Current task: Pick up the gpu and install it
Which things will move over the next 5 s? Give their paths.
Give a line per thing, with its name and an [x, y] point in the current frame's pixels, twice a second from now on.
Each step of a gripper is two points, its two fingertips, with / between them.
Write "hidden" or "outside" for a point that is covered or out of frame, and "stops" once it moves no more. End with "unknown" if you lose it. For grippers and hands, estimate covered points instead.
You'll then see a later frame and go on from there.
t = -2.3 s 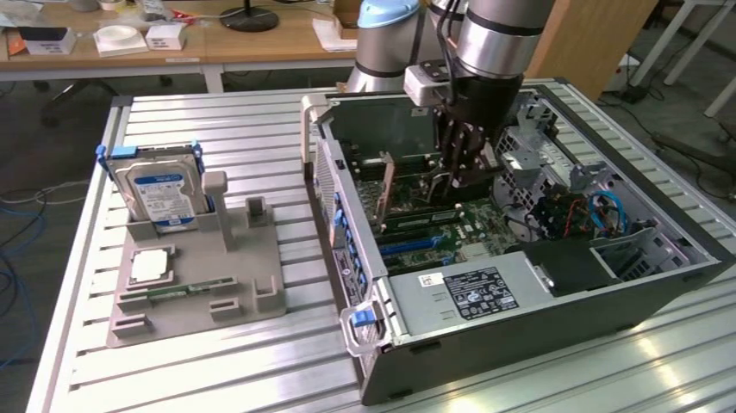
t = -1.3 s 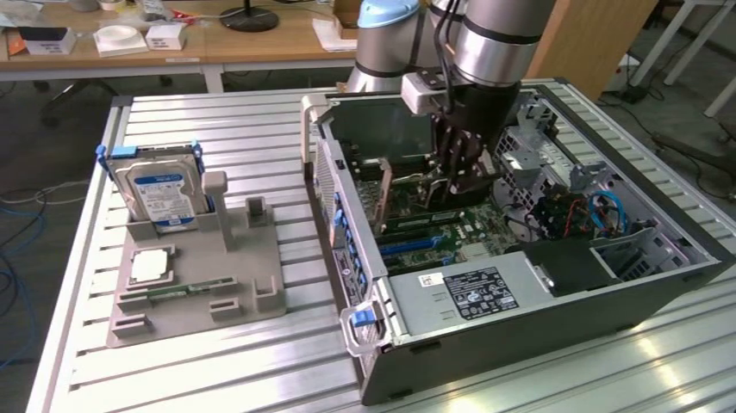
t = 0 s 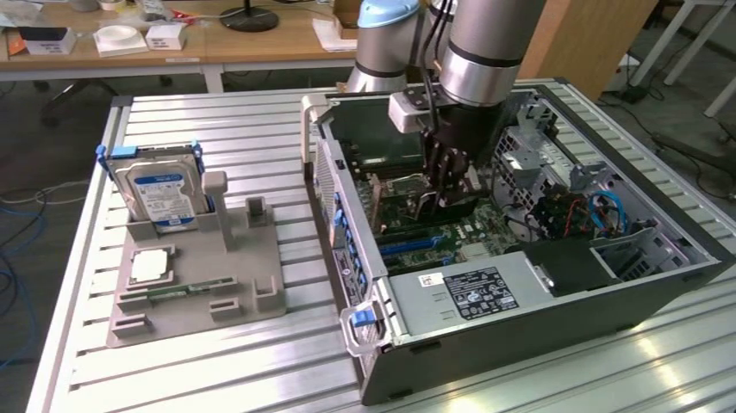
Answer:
black graphics card: [427, 208] [424, 211] [422, 214] [421, 218] [420, 220] [420, 222] stops
gripper: [433, 204]/[438, 213] [430, 208]/[435, 217] [428, 211]/[433, 219] [428, 213]/[433, 222] [426, 216]/[431, 224] [423, 217]/[428, 226] [422, 221]/[427, 229] stops

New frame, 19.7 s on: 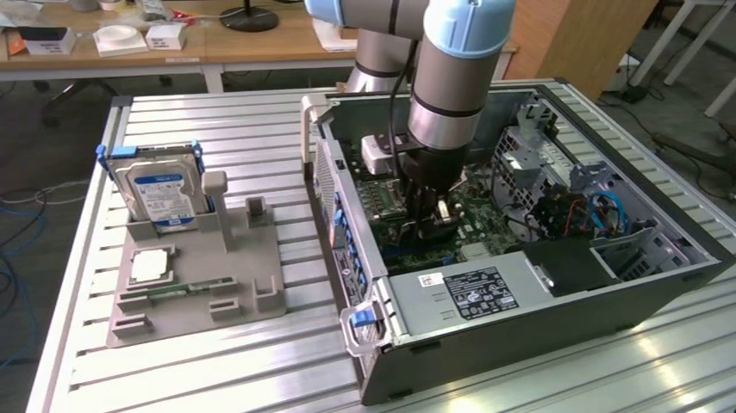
gripper: [412, 227]/[419, 243] [412, 225]/[420, 240] [414, 220]/[422, 236] [416, 213]/[425, 229] [417, 211]/[425, 227] [419, 216]/[423, 223] [421, 219]/[421, 219] [421, 219]/[421, 219] [421, 219]/[421, 219] [421, 219]/[421, 219] [413, 220]/[413, 220]

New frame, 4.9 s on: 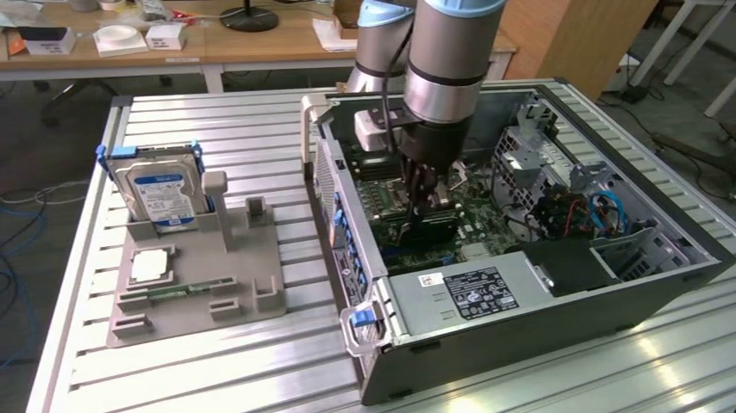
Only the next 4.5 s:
gripper: [415, 220]/[415, 220] [407, 221]/[407, 221] [402, 222]/[402, 222] [396, 223]/[396, 223] [392, 224]/[392, 224] [388, 223]/[388, 223] [384, 222]/[384, 222] [380, 216]/[380, 217] [376, 215]/[376, 215] [370, 214]/[370, 214]

